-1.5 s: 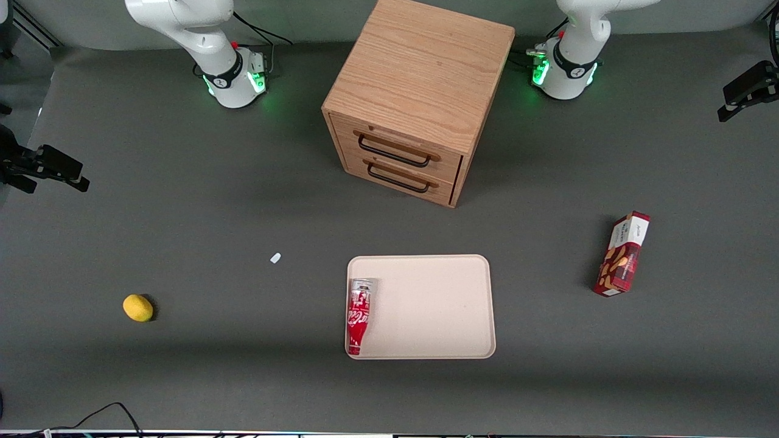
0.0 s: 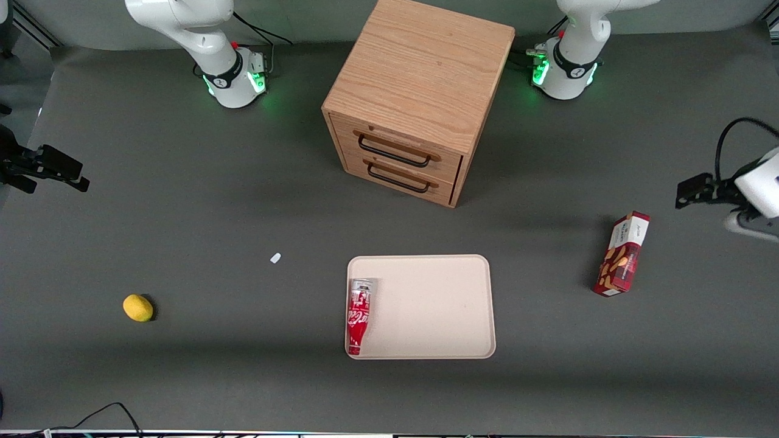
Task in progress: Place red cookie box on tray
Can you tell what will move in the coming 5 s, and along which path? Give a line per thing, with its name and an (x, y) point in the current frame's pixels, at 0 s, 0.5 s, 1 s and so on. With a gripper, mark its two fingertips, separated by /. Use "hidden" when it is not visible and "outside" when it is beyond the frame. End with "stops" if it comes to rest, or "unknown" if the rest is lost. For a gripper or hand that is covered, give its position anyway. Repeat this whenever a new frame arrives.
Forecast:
red cookie box: (622, 254) (622, 254) (622, 254) (622, 254) (622, 254) (630, 254) (638, 254) (646, 253) (574, 270) (506, 287) (497, 291)
gripper: (678, 206)/(728, 218) (643, 243)/(685, 258) (613, 249)/(648, 264) (608, 249)/(639, 262) (616, 255)/(624, 259) (618, 256)/(623, 258) (634, 261)/(639, 263) (644, 258)/(651, 259) (575, 264)/(582, 264) (502, 294)/(508, 294) (478, 303)/(483, 302)

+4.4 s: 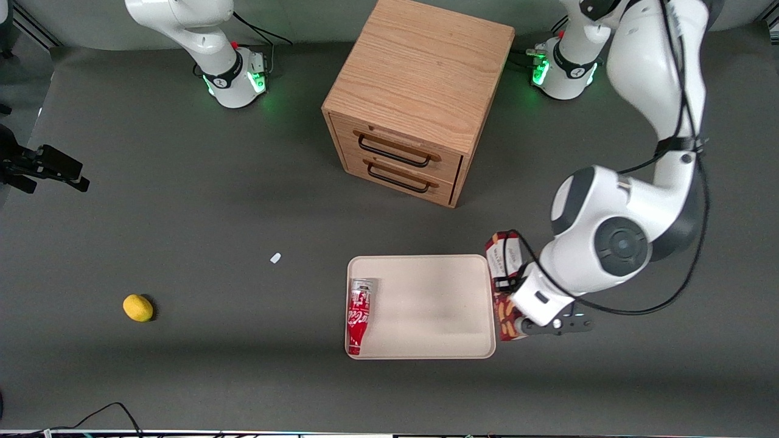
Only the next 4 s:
red cookie box: (508, 286) (498, 291) (488, 295) (482, 299) stops
gripper: (508, 291)/(514, 291) (480, 302)/(485, 302) (477, 303)/(482, 303) (477, 305)/(489, 305) (467, 307)/(502, 306) (467, 311)/(504, 310) (520, 307)/(561, 302) (609, 257)/(656, 250) (678, 194)/(733, 192)

